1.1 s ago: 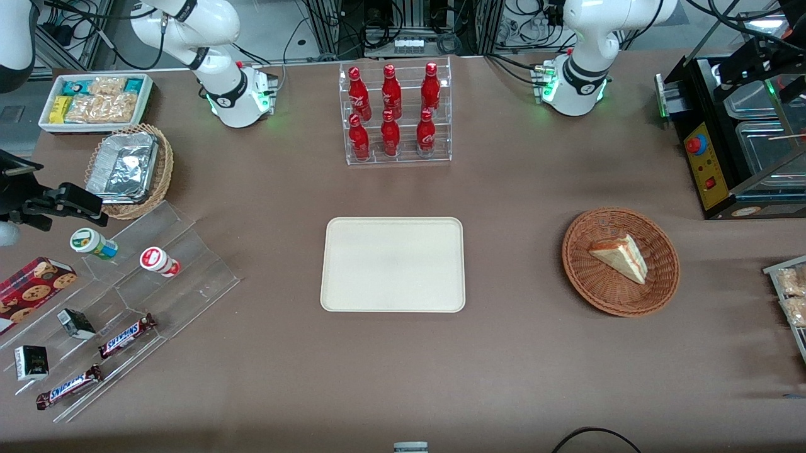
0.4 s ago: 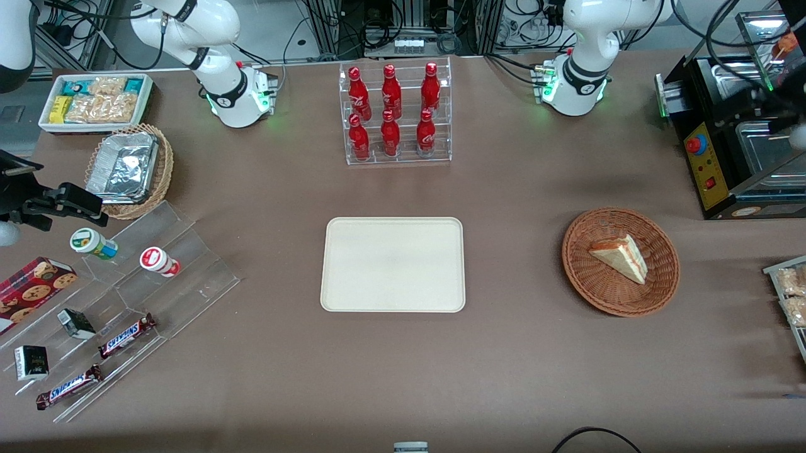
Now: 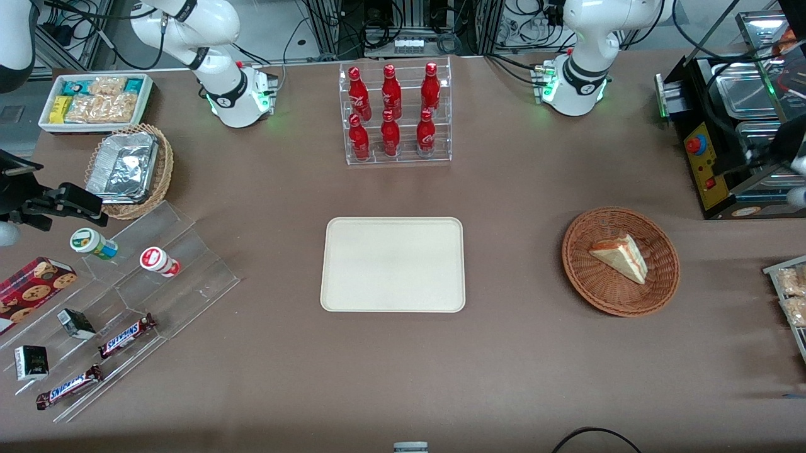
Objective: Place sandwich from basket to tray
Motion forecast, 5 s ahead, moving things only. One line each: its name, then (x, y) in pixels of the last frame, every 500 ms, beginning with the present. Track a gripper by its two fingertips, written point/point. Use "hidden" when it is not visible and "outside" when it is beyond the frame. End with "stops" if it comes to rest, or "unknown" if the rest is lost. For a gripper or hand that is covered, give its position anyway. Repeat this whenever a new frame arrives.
triangular sandwich: (622, 257) (622, 257) (622, 257) (622, 257) (622, 257) (622, 257) (622, 257) (624, 252) (623, 245) (566, 243) (500, 254)
gripper: (716, 170)/(767, 159) (684, 222)/(717, 198) (661, 248)/(681, 219) (636, 263)/(652, 234) (627, 264)/(642, 236) (619, 258)/(634, 230) (614, 256)/(624, 236) (620, 247)/(623, 241) (619, 229)/(625, 223) (558, 221)/(566, 216) (488, 232)/(497, 228)

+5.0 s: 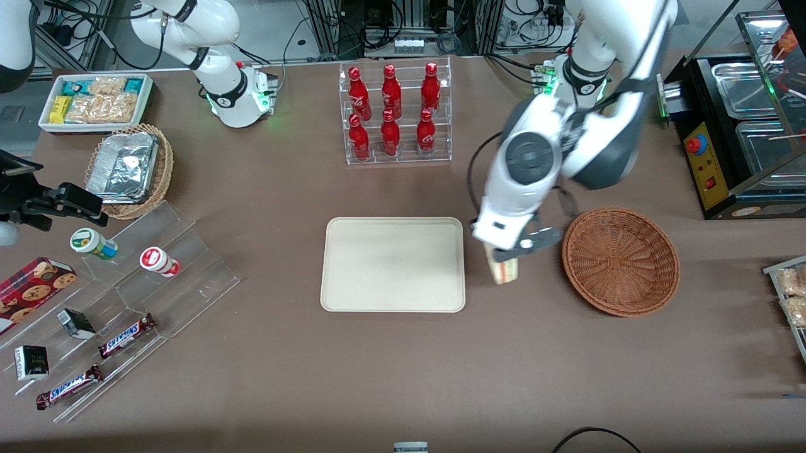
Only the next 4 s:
triangular sandwich: (501, 254) (477, 259) (452, 263) (432, 267) stops
gripper: (493, 231)/(502, 227) (446, 244)/(455, 242) (430, 246)/(438, 244) (430, 249)/(438, 247) (418, 252)/(444, 249) (420, 246)/(457, 237) (464, 230)/(504, 214) (540, 204)/(583, 183) (626, 169)/(673, 149)

